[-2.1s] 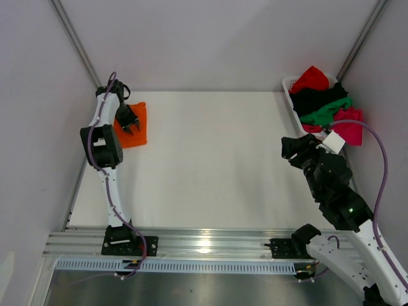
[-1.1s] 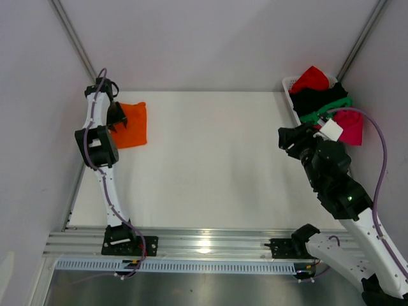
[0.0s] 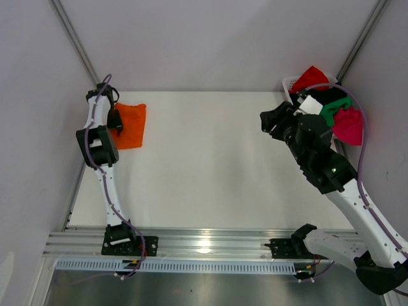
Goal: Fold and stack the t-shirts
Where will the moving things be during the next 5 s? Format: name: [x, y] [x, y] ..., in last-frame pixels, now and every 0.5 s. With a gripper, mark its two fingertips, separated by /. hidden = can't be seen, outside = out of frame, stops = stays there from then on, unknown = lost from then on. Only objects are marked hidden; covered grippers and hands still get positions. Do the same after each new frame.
robot's left gripper: [106, 138]/[118, 136] [103, 140]/[115, 137] [99, 142]/[111, 139] [100, 139]/[110, 136] [109, 123]/[118, 120] [110, 152]/[119, 150] [109, 154]/[117, 152] [105, 148]/[113, 145] [107, 146]/[115, 144] [115, 140]/[125, 138] [117, 142]/[128, 139]
robot's right gripper: [263, 113]/[275, 117] [261, 113]/[273, 117] [262, 113]/[274, 117] [262, 117]/[274, 120] [264, 121]/[277, 125] [268, 126]/[280, 130] [280, 126]/[292, 130] [285, 126]/[298, 131] [286, 126]/[299, 131] [274, 123]/[286, 127] [267, 114]/[279, 118]

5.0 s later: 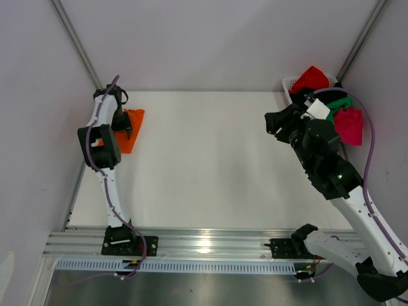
folded orange t-shirt: [121, 130] [121, 130] [121, 130] [121, 129] [121, 129] [119, 124] [119, 121] stops
robot's left gripper: [117, 142]/[128, 139] [116, 144]/[127, 140] [115, 145]/[126, 141] [114, 147]/[125, 143] [114, 146]/[124, 142] [112, 141]/[122, 136] [110, 137]/[121, 131] [109, 133]/[119, 128] [101, 116]/[112, 110] [128, 124]/[136, 116] [133, 104]/[140, 97]
robot's right gripper: [267, 114]/[280, 118] [266, 115]/[279, 119] [263, 117]/[276, 120] [260, 115]/[273, 118] [258, 110]/[270, 114] [245, 107]/[258, 111] [241, 106]/[254, 109] [248, 107]/[261, 110] [255, 123]/[268, 126] [254, 135]/[267, 137] [255, 136]/[267, 139]

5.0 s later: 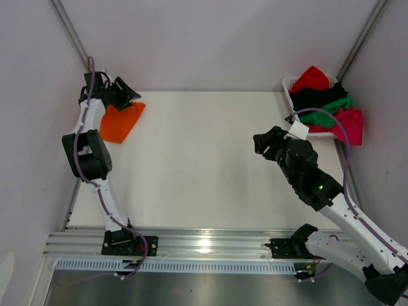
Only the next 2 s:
robot's left gripper: [133, 104]/[140, 97] [125, 112]/[133, 105] [125, 114]/[133, 107] [120, 118]/[129, 112] [119, 122]/[128, 116]

